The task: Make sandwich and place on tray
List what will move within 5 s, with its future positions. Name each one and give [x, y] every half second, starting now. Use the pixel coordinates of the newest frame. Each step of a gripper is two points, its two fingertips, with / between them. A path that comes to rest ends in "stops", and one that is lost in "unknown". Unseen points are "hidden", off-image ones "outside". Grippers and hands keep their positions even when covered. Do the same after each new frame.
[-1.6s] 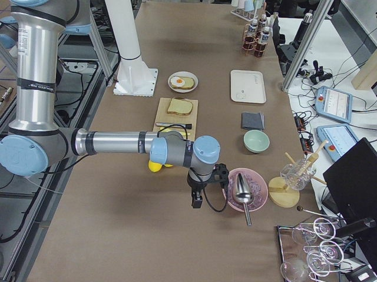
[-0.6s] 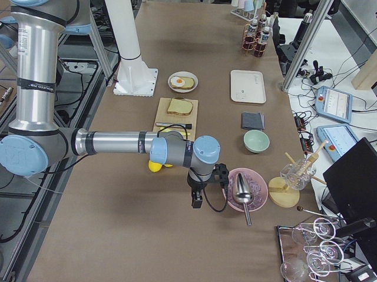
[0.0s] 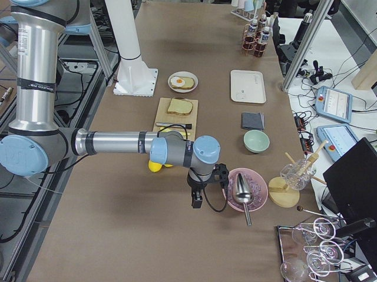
robot's left gripper: outside outside outside outside outside outside/[220, 3] [217, 14]/[214, 17] [207, 29]/[205, 32] [198, 44]/[196, 47] [195, 48]/[193, 51] [195, 49]/[192, 52]
robot's right gripper: [192, 184]/[194, 205] [192, 184]/[194, 205] [194, 179]/[196, 199] [202, 162]/[206, 182] [208, 151]/[215, 170] [210, 139]/[215, 157] [210, 128]/[212, 144] [201, 113]/[199, 127] [191, 101]/[189, 114] [184, 96]/[181, 109] [179, 97]/[176, 108]

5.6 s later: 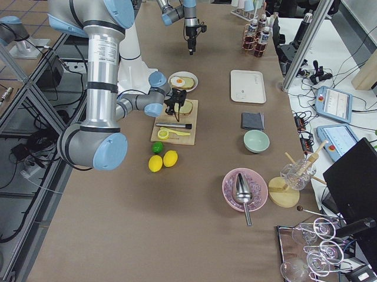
plain bread slice: [180, 107] [180, 107] [180, 107] [182, 104] [186, 98] [188, 85] [186, 76] [183, 77] [182, 77] [181, 78] hidden
robot's right gripper: [177, 104]/[174, 114] [177, 107]/[174, 116] [175, 107]/[173, 115] [174, 109]/[174, 110] [179, 100]/[179, 102] [183, 86]/[183, 87] [181, 78]/[181, 79] [177, 79]/[177, 80] [177, 79]/[176, 81] [189, 75]/[187, 87] [202, 98]/[202, 111]

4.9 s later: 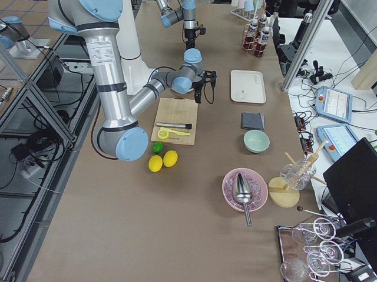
plain bread slice: hidden hidden [181, 78] [181, 78] [181, 78] [181, 77] [180, 77] [190, 72] [203, 66] [225, 64] [248, 62]
round white plate: [183, 82] [183, 82] [183, 82] [183, 82] [183, 82] [182, 82] [182, 82] [192, 76] [205, 70] [228, 68] [251, 66]
bread slice with fried egg: hidden hidden [183, 83] [183, 83] [183, 83] [182, 83] [181, 82] [191, 77] [205, 71] [227, 70] [250, 68]
robot's left gripper: [192, 53]/[190, 56] [191, 59]/[188, 63] [191, 64]/[189, 68] [191, 65]/[188, 69] [187, 70]/[186, 72] [185, 71]/[184, 73] [185, 72]/[184, 72] [190, 70]/[190, 70] [207, 60]/[207, 60] [232, 54]/[232, 54] [250, 55]/[250, 55]
robot's right gripper: [200, 90]/[199, 103] [203, 123]/[205, 137] [198, 163]/[202, 181] [195, 182]/[198, 203] [191, 191]/[195, 212] stops

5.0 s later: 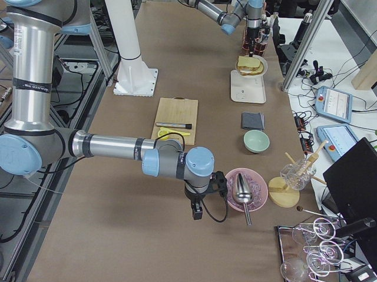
plain bread slice: [249, 62] [248, 71] [247, 78] [248, 82] stops
round white plate: [252, 66] [251, 75] [250, 83] [249, 86] stops
bread slice with fried egg: [251, 68] [250, 77] [249, 84] stops
robot's left gripper: [250, 55]/[250, 55] [251, 64]/[251, 65] [249, 70]/[249, 70] [250, 65]/[249, 70] [235, 50]/[234, 55] [215, 32]/[213, 36] [215, 7]/[211, 12] outside outside outside outside
robot's right gripper: [192, 194]/[195, 215] [192, 194]/[196, 215] [193, 195]/[196, 217] [194, 198]/[197, 219] [195, 198]/[198, 219] [193, 198]/[196, 220] [192, 199]/[195, 221] stops

